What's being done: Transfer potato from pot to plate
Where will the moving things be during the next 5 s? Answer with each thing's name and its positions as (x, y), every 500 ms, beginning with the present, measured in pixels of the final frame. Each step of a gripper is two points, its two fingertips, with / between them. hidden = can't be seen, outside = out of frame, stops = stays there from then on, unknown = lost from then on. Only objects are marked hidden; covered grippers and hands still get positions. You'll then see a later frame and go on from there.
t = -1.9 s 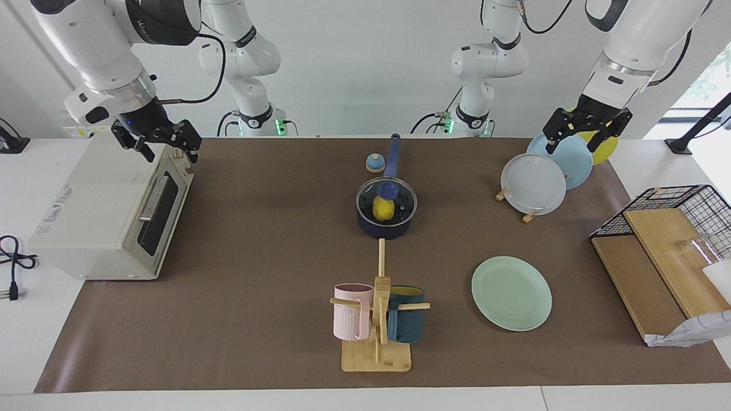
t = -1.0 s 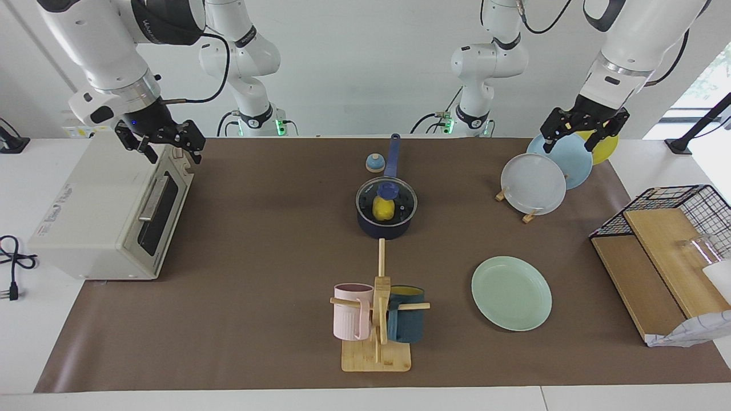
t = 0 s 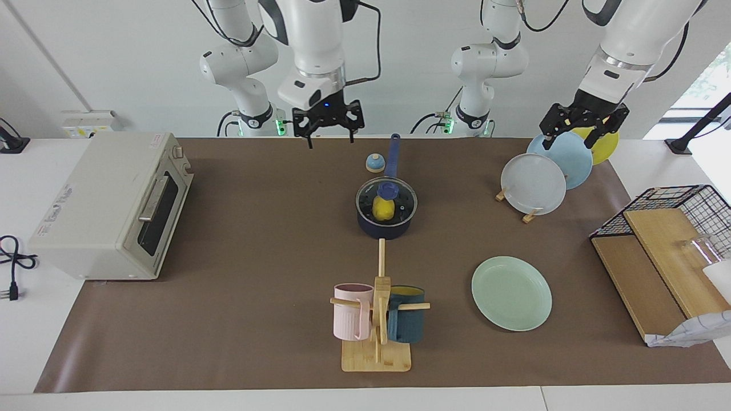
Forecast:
glass lid with blue knob: (386, 201) (386, 201) (386, 201) (386, 201) (386, 201) (386, 201) (386, 201) (387, 199) (346, 219) (263, 240) (228, 248)
robot's left gripper: (549, 147)/(588, 145) (554, 137)/(593, 136) (556, 125)/(596, 124) (554, 118)/(594, 117) (551, 114)/(590, 112) (561, 118)/(577, 117) (569, 118)/(569, 118) (556, 116)/(585, 115) (551, 113)/(590, 112) (534, 113)/(573, 115) (471, 119)/(510, 121)
robot's right gripper: (311, 147)/(349, 142) (358, 171)/(392, 166) (363, 188)/(395, 183) (374, 192)/(404, 185) (374, 196)/(404, 190) (375, 200)/(401, 194) (378, 200)/(399, 196) (378, 199)/(399, 195) (345, 212)/(368, 207) (249, 240)/(274, 232) (199, 253)/(222, 244)

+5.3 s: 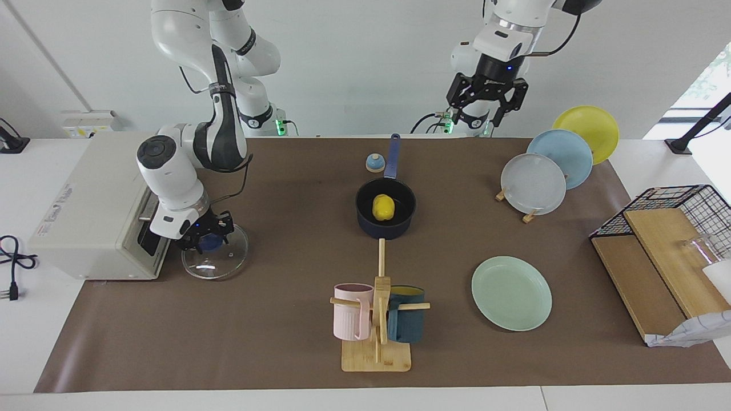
yellow potato: (384, 208) (384, 208) (384, 208) (384, 208) (384, 208) (384, 208) (383, 208) (385, 206) (407, 207) (479, 224) (519, 252)
robot's left gripper: (433, 131)/(470, 133) (393, 173)/(425, 172) (379, 202)/(409, 198) (375, 205)/(404, 199) (370, 201)/(398, 196) (368, 208)/(395, 203) (369, 209)/(393, 206) (372, 210)/(391, 208) (387, 201)/(408, 198) (484, 225)/(506, 222) (514, 275)/(534, 272)
robot's right gripper: (202, 249)/(225, 240) (202, 250)/(225, 241) (197, 249)/(230, 238) (170, 203)/(211, 192) (167, 171)/(209, 165) (165, 171)/(207, 165) (163, 170)/(205, 165) (160, 170)/(202, 166) (160, 170)/(202, 166) (160, 172)/(201, 168) (151, 169)/(193, 165)

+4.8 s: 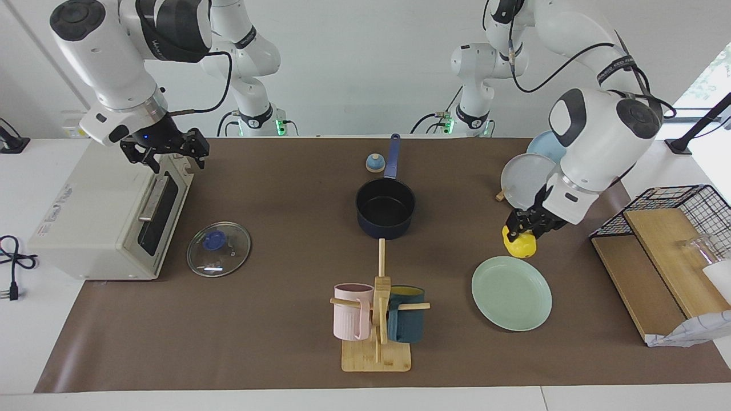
yellow potato: (520, 241) (517, 277) (513, 290) stops
robot's left gripper: (519, 259)/(540, 257) (510, 286)/(529, 283) (505, 288)/(529, 285) (533, 266)/(567, 262) (565, 179)/(603, 174) (550, 138)/(587, 134) (548, 138)/(586, 135) (548, 143)/(587, 141) (543, 146)/(581, 144) stops

